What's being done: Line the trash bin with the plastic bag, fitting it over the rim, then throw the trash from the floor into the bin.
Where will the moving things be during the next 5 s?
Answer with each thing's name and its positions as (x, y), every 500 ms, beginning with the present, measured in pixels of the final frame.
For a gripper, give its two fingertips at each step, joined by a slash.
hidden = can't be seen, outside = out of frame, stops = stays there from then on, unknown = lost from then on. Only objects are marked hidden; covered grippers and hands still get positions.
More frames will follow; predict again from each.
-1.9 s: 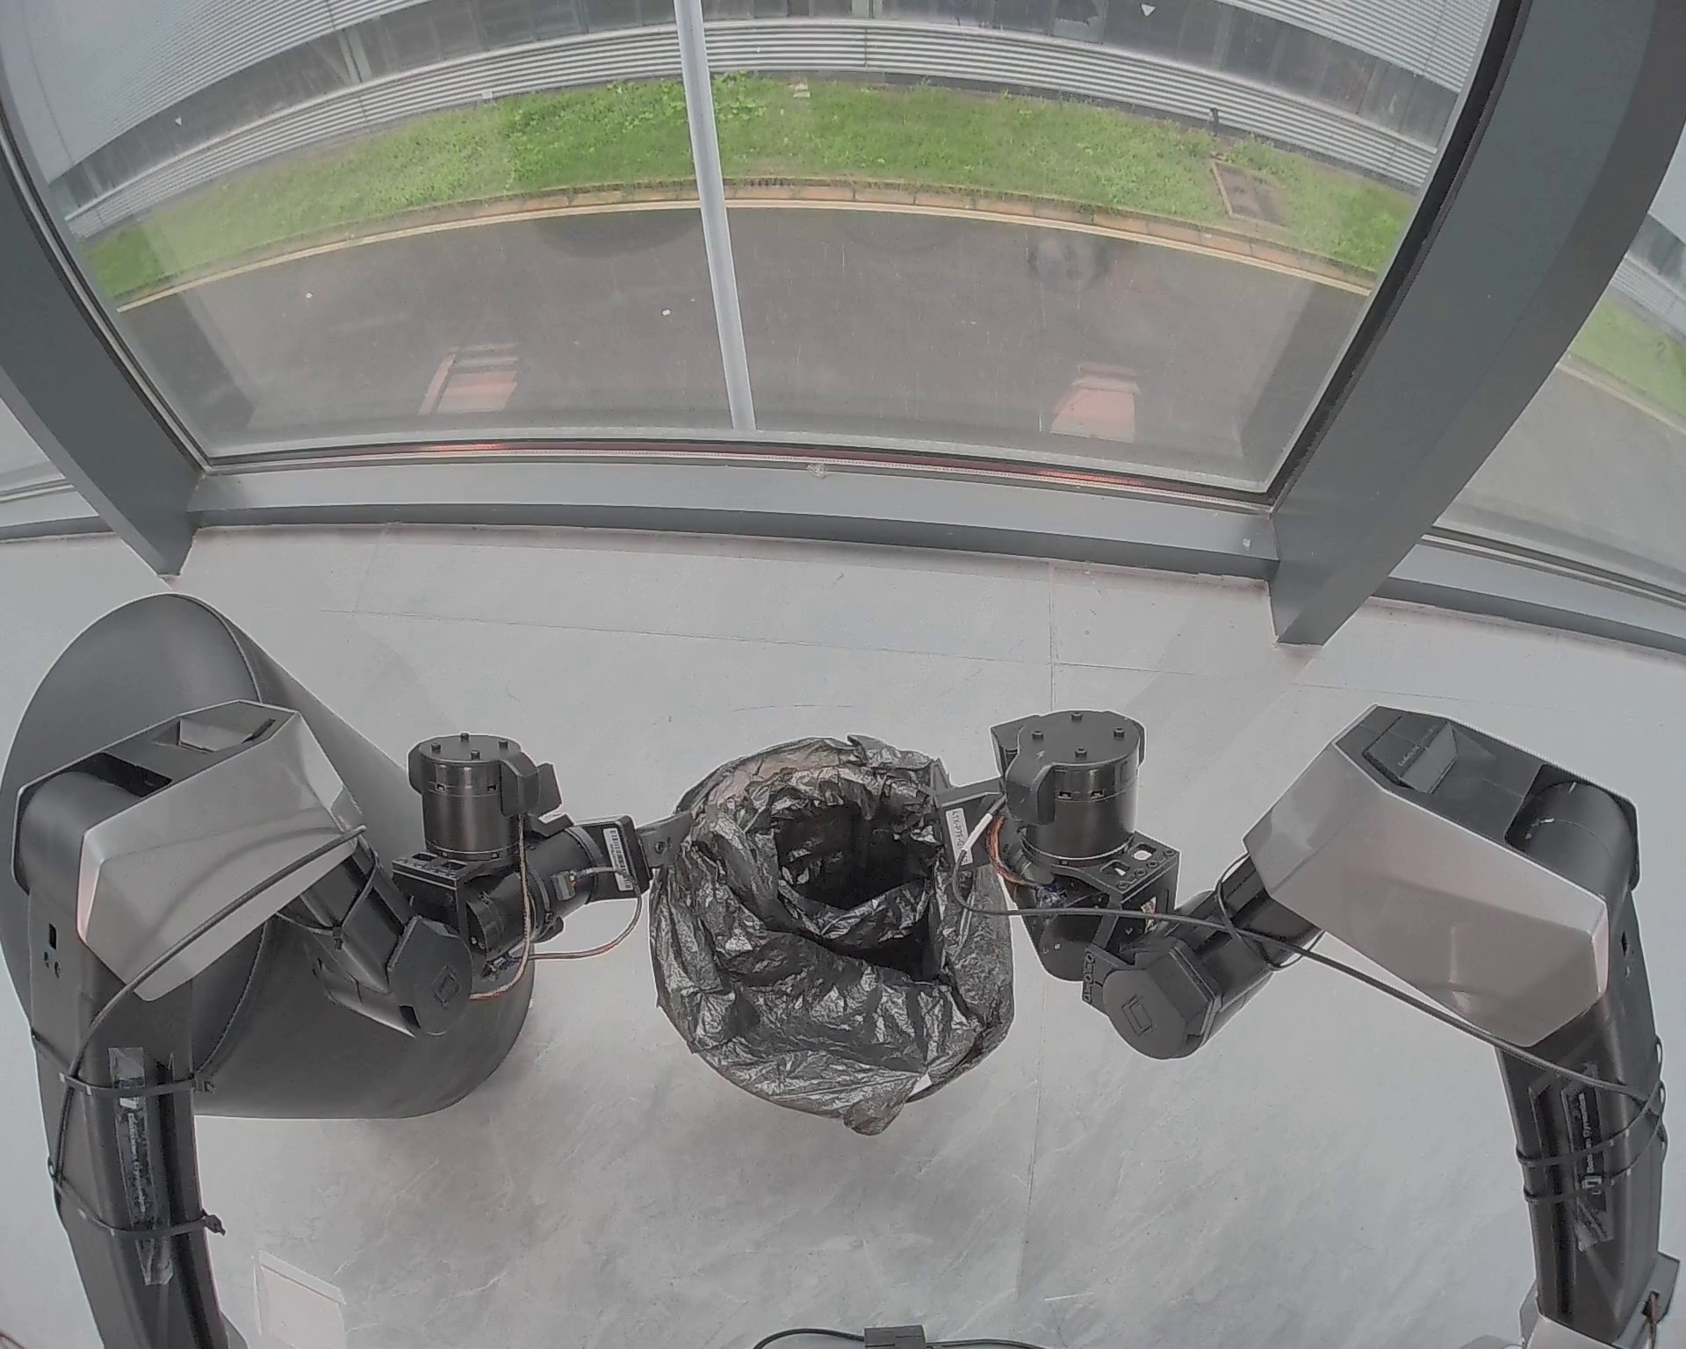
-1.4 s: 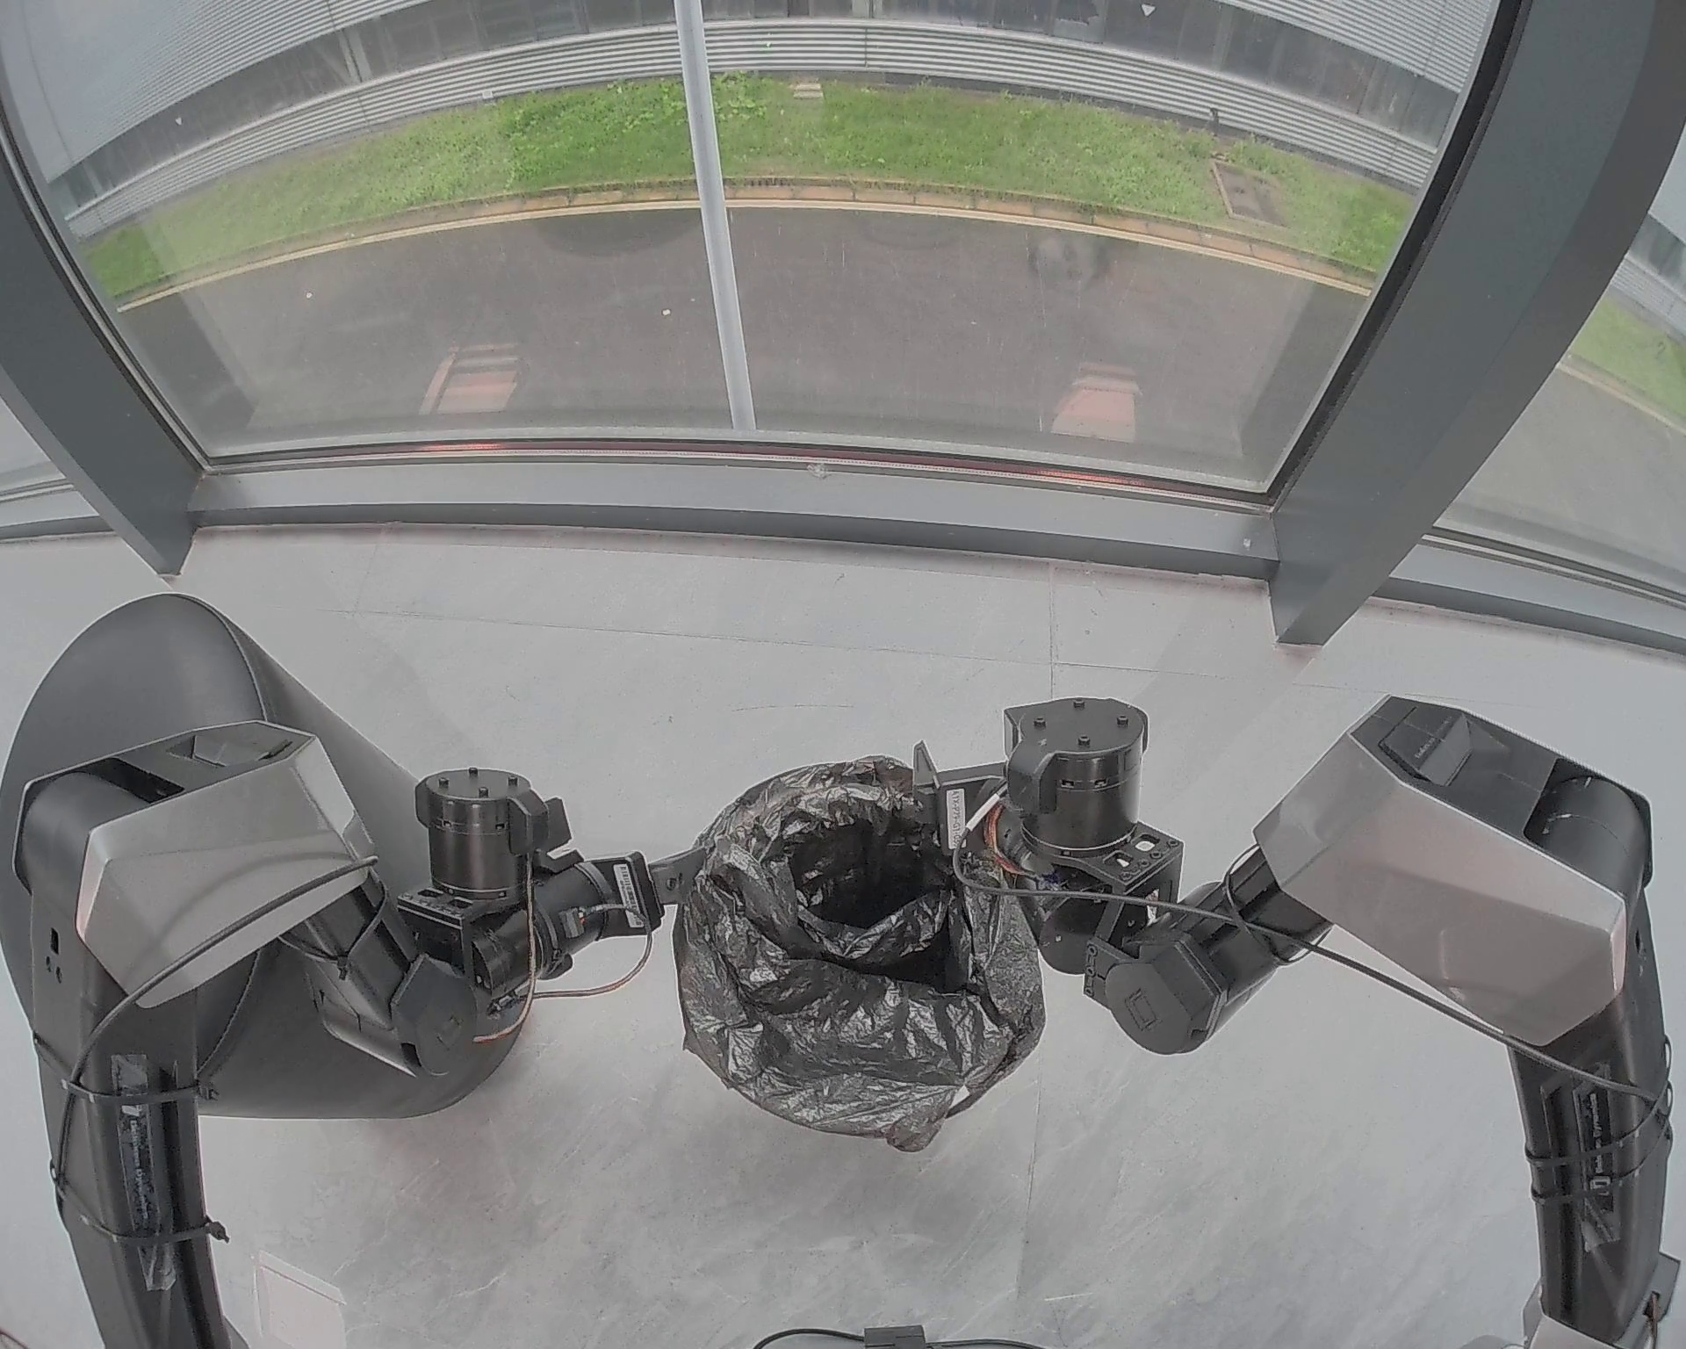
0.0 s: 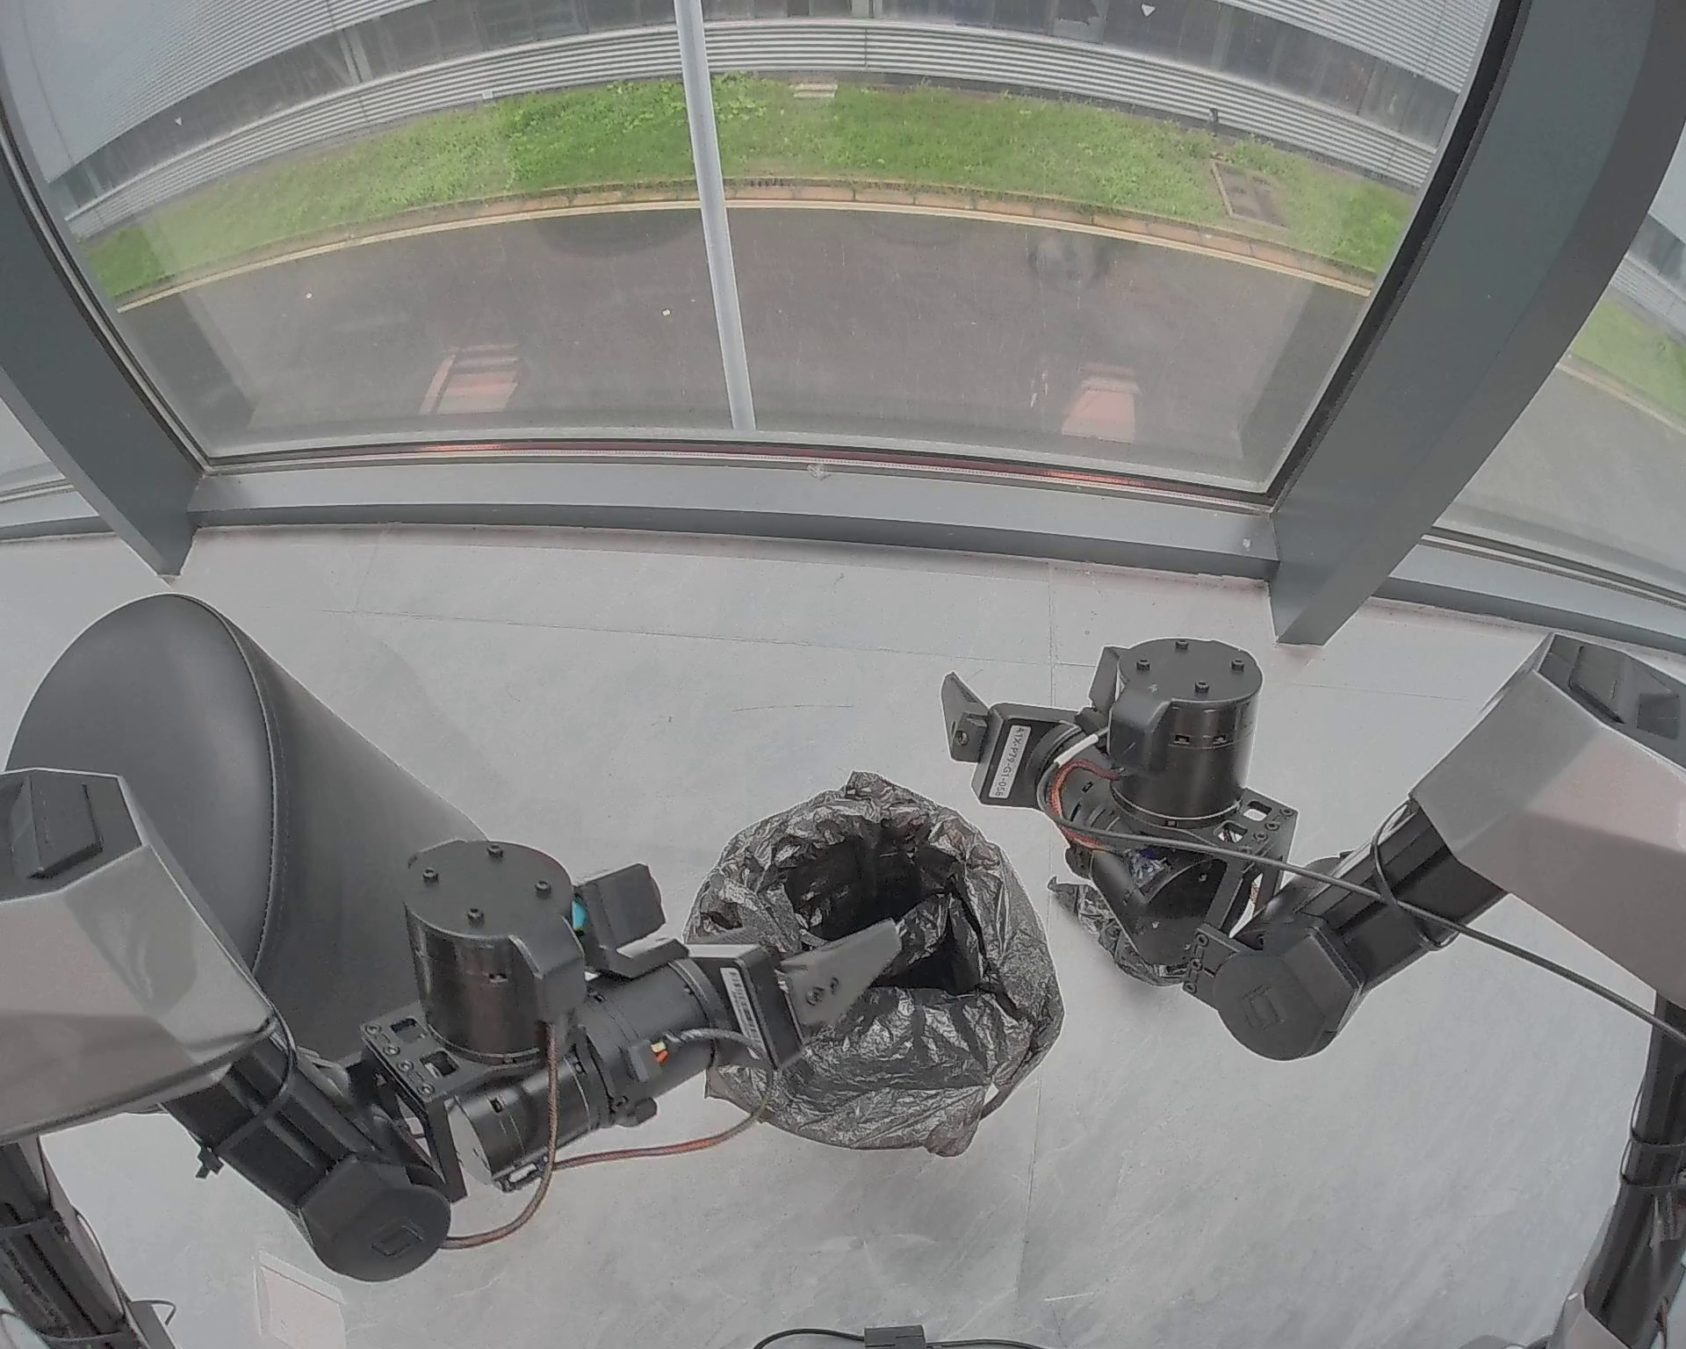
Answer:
robot's left gripper: (759, 954)/(891, 952) (842, 998)/(982, 1016) (829, 974)/(961, 997) (776, 939)/(913, 964) (785, 980)/(915, 1007) (785, 998)/(910, 1024) (793, 985)/(918, 1009) (823, 935)/(961, 957) (776, 935)/(902, 949) (783, 956)/(907, 972) (810, 895)/(954, 912)
robot's right gripper: (957, 684)/(1095, 702) (987, 655)/(1121, 680) (992, 645)/(1126, 671) (985, 651)/(1119, 675) (984, 656)/(1117, 680) (983, 657)/(1117, 681) (982, 659)/(1116, 682) stops

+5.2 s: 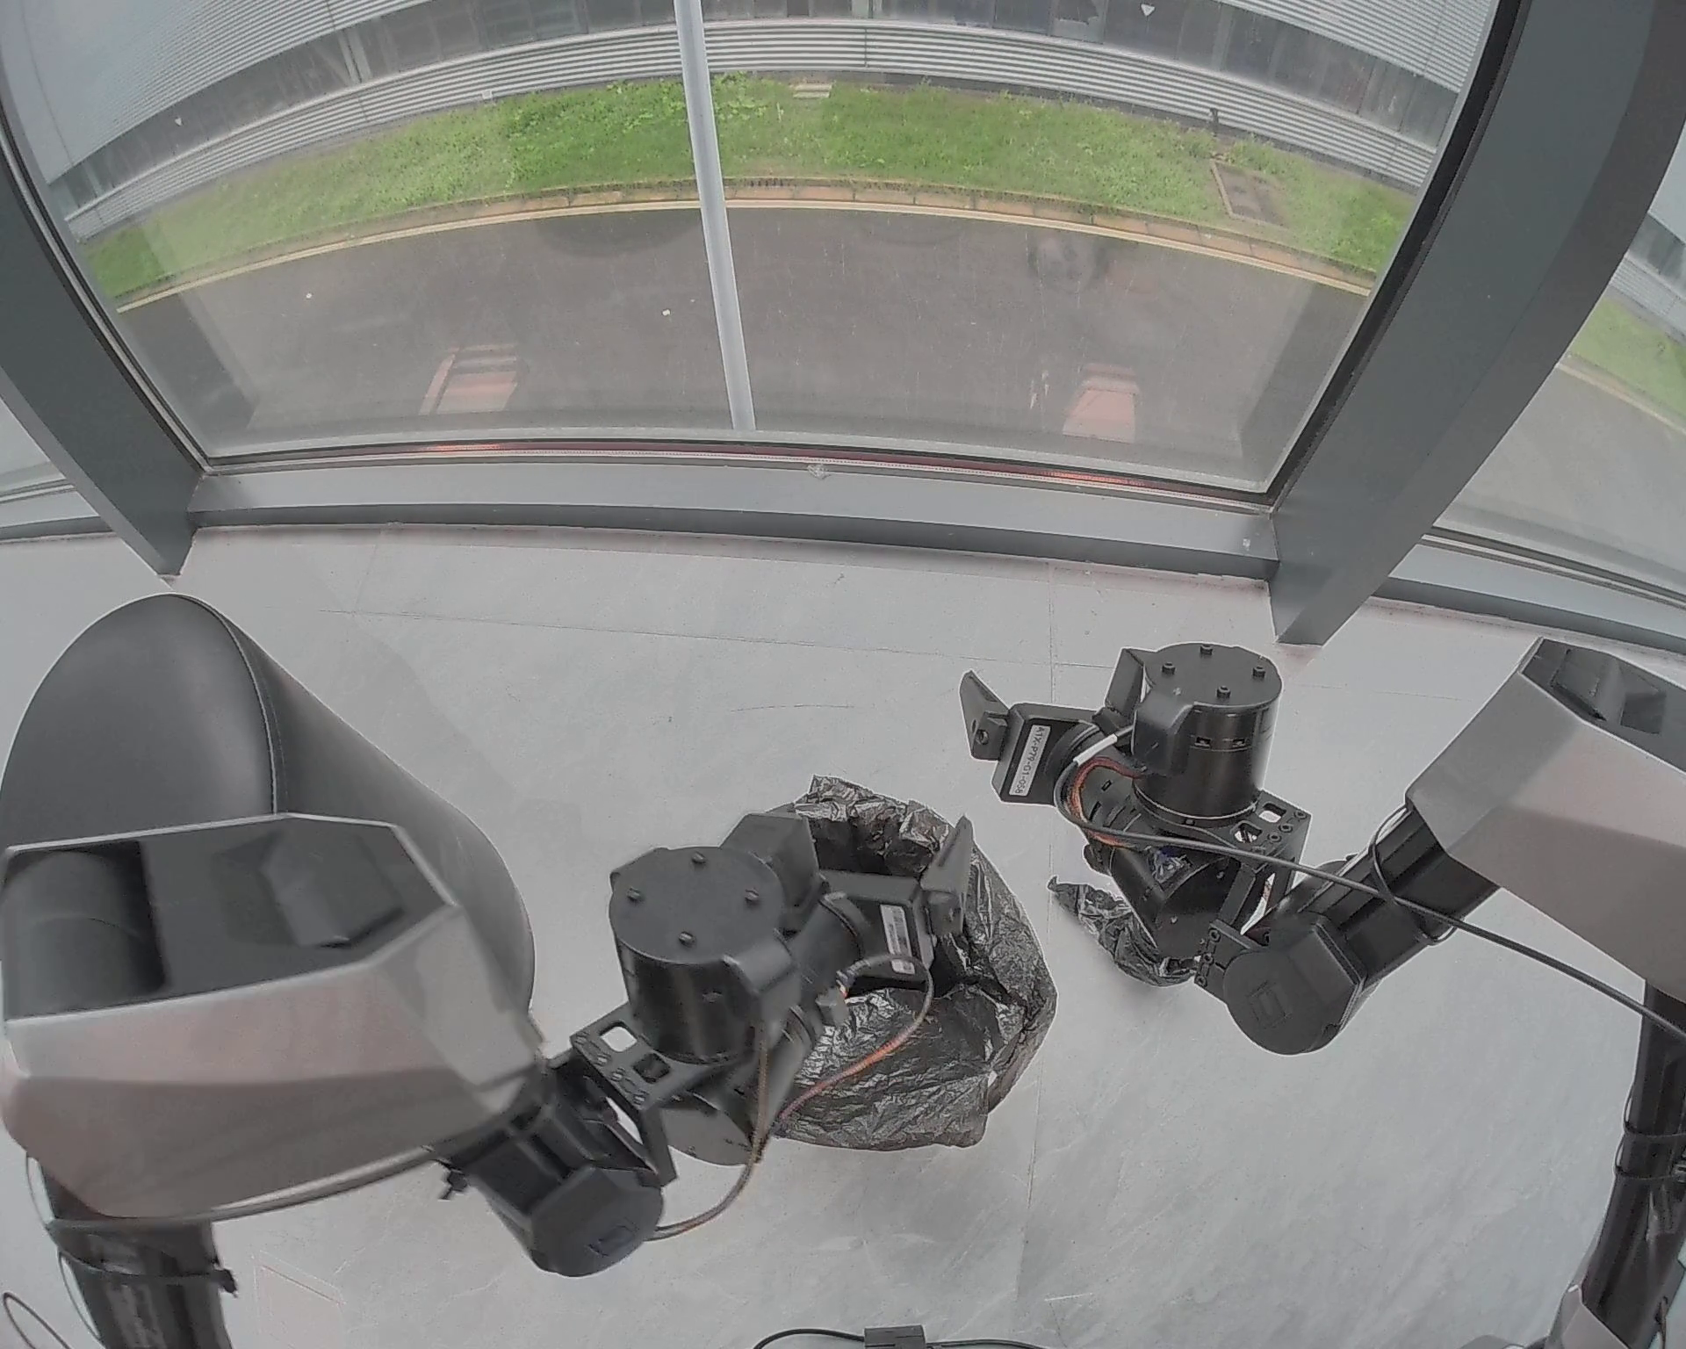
crumpled black and white trash: (1125, 909) (1125, 909) (1125, 909) (1125, 909) (1125, 909) (1124, 906) (1122, 887) (1129, 809) (1080, 739) (947, 817) (862, 922)
robot's left gripper: (797, 825)/(958, 840) (436, 655)/(565, 640) (194, 675)/(251, 629) (197, 695)/(257, 653) (212, 709)/(273, 667) (214, 711)/(275, 670) (217, 718)/(281, 683) (215, 716)/(279, 681) (201, 706)/(264, 669) (192, 703)/(255, 666) (104, 748)/(211, 703)
robot's right gripper: (974, 684)/(1107, 701) (1005, 724)/(1135, 715) (1096, 818)/(1197, 756) (1119, 900)/(1203, 838) (1109, 888)/(1189, 831) (1087, 882)/(1166, 828) (1102, 863)/(1107, 860) (1102, 791)/(1107, 788) (1069, 646)/(1076, 642) (890, 760)/(899, 756) (815, 852)/(824, 848)

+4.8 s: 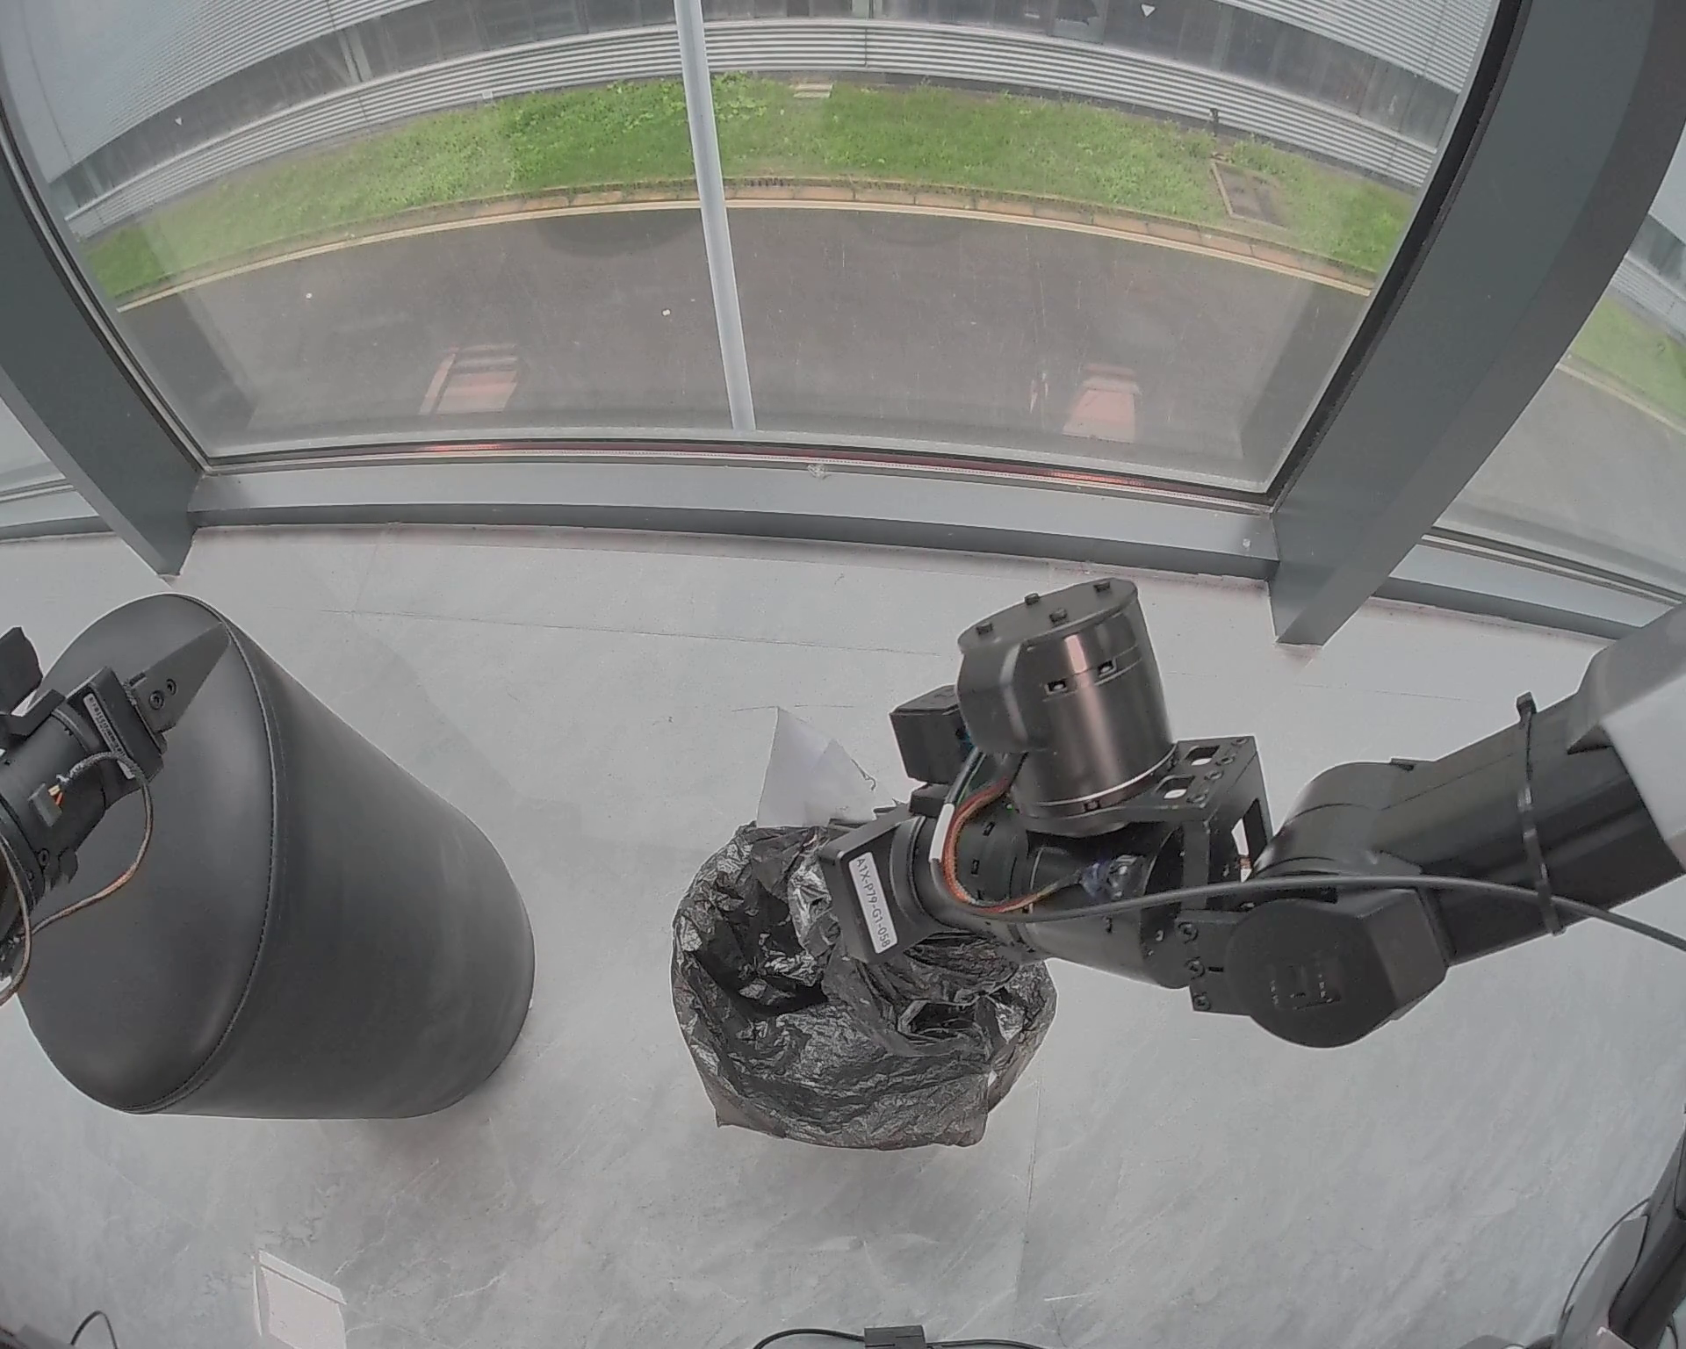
crumpled black and white trash: (877, 896) (840, 962) (853, 980) (861, 970) (858, 976) (854, 982) (854, 983) (855, 985) (867, 980) (872, 959) (872, 956)
robot's left gripper: (144, 699)/(228, 648) (78, 914)/(195, 907) (92, 1088)/(216, 1137) (39, 1121)/(163, 1159) (84, 1140)/(187, 1176) (73, 1134)/(177, 1169) (34, 1134)/(135, 1145) (48, 1135)/(153, 1158) (71, 1135)/(174, 1173) (60, 1126)/(174, 1173) (95, 1134)/(217, 1209)
robot's right gripper: (839, 831)/(848, 826) (794, 896)/(803, 892) (770, 931)/(836, 897) (738, 931)/(868, 869) (728, 982)/(854, 915) (719, 998)/(843, 930) (721, 1004)/(843, 936) (718, 1029)/(834, 962) (739, 1020)/(851, 961) (759, 991)/(871, 937) (747, 957)/(864, 903)

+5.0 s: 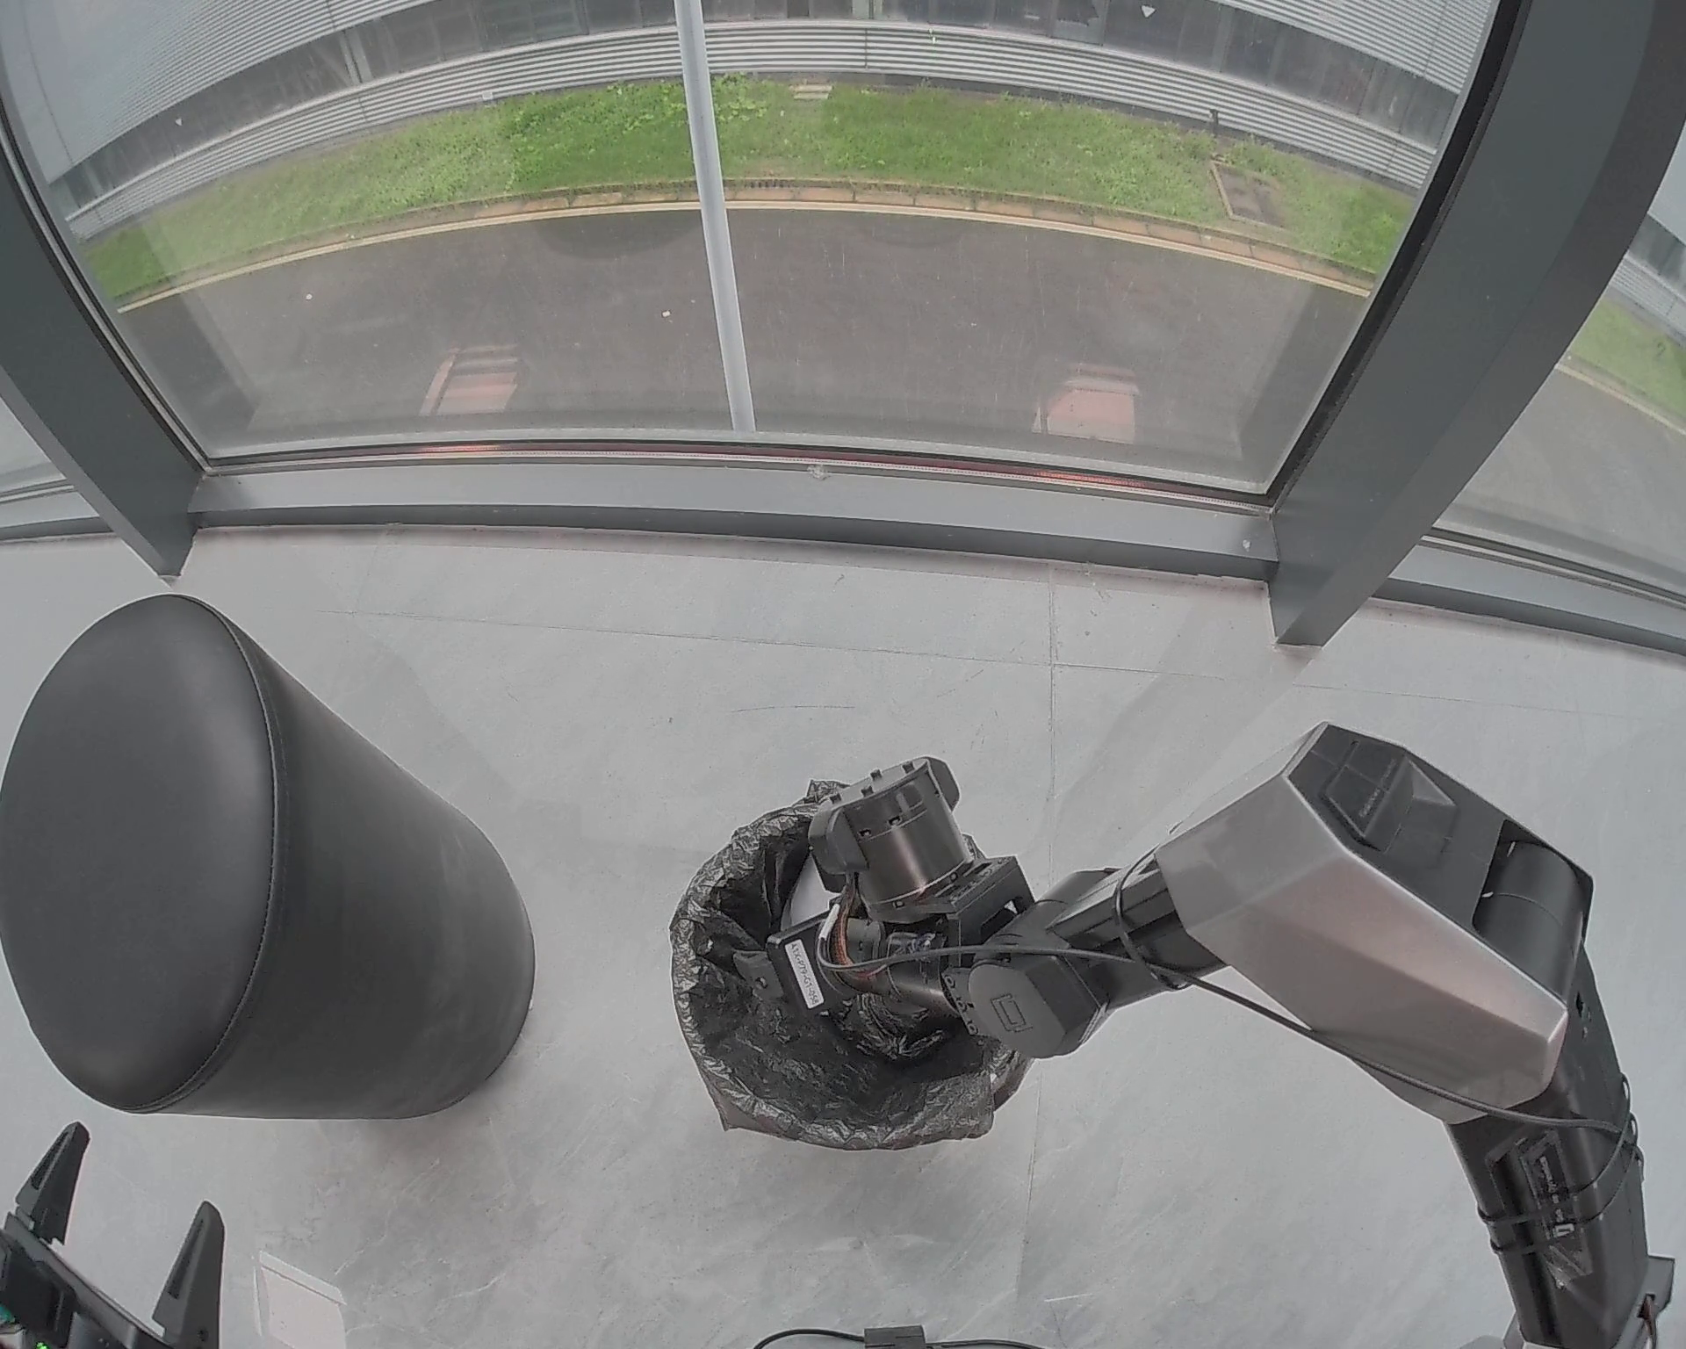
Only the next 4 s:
robot's left gripper: (95, 1134)/(217, 1209) (119, 1159)/(243, 1234) (118, 1157)/(242, 1233) (117, 1157)/(241, 1233) (92, 1152)/(214, 1219) stops
robot's right gripper: (747, 957)/(864, 903) (750, 822)/(889, 771) (865, 564)/(1040, 538) (1228, 412)/(1382, 422) (1672, 562)/outside outside outside (1662, 1061)/outside (1589, 1134)/(1679, 1067)

